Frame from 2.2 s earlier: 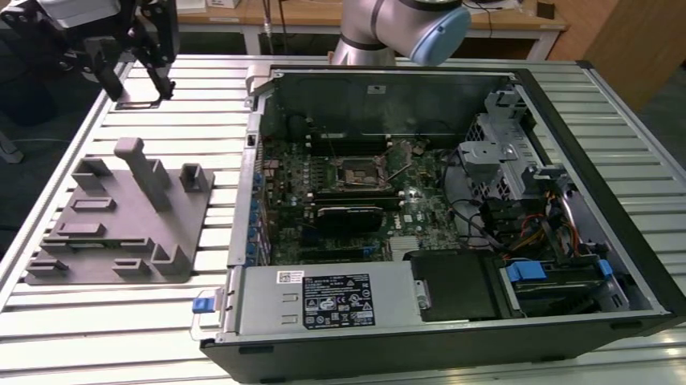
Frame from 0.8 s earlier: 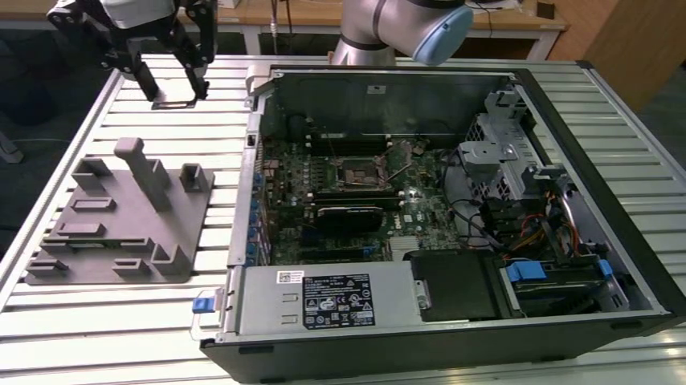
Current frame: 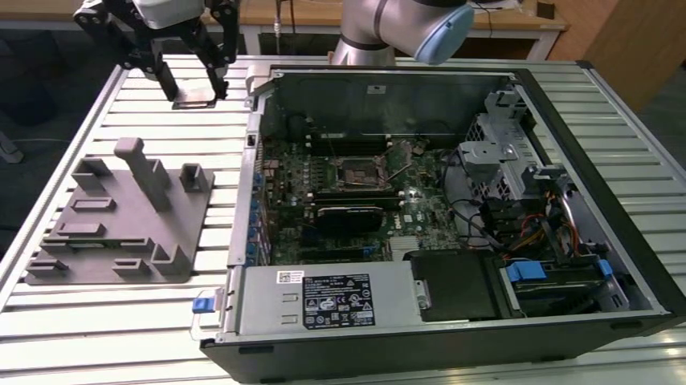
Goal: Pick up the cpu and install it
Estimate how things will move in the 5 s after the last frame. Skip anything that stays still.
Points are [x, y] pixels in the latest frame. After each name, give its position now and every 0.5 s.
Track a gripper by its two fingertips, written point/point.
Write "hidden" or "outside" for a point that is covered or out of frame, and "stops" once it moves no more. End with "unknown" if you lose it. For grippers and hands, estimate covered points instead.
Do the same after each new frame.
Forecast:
square silver CPU: [195, 93] [208, 93] [222, 93] [237, 93] [250, 92] [264, 93] [278, 93] [292, 95] [304, 99] [315, 105] [326, 110]
gripper: [221, 93]/[180, 96] [233, 93]/[192, 96] [246, 93]/[206, 96] [259, 93]/[219, 96] [272, 93]/[232, 96] [285, 93]/[245, 96] [298, 94]/[259, 96] [312, 95]/[273, 97] [326, 100]/[287, 102] [338, 106]/[300, 108] [347, 111]/[310, 113]

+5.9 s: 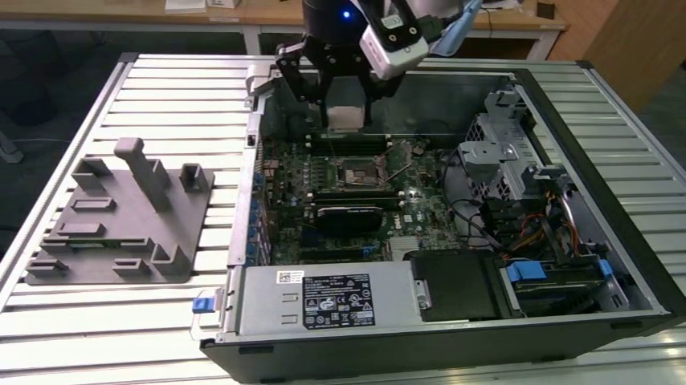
square silver CPU: [345, 120] [353, 125] [360, 130] [368, 135] [369, 137] [371, 139] [372, 140] [372, 142] [371, 143] stops
gripper: [362, 121]/[326, 122] [369, 125]/[334, 127] [375, 130]/[341, 132] [382, 135]/[348, 136] [389, 139]/[356, 141] [390, 142]/[358, 143] [388, 142]/[357, 144] [386, 142]/[355, 144] [384, 144]/[354, 145] stops

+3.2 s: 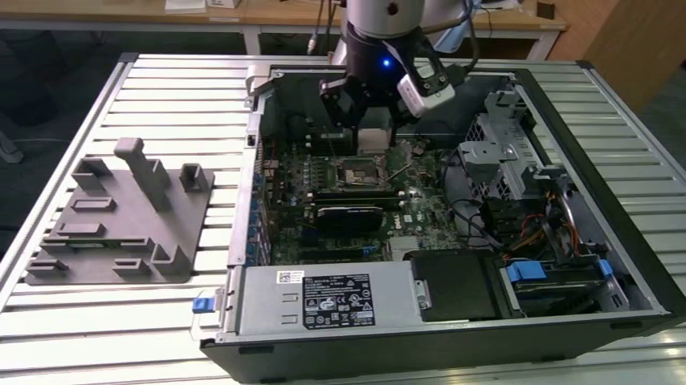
square silver CPU: [373, 141] [372, 143] [370, 144] [369, 145] [368, 147] [367, 149] stops
gripper: [387, 142]/[356, 144] [385, 143]/[355, 144] [384, 144]/[354, 145] [382, 145]/[353, 146] [380, 148]/[351, 149] [379, 151]/[351, 151] stops

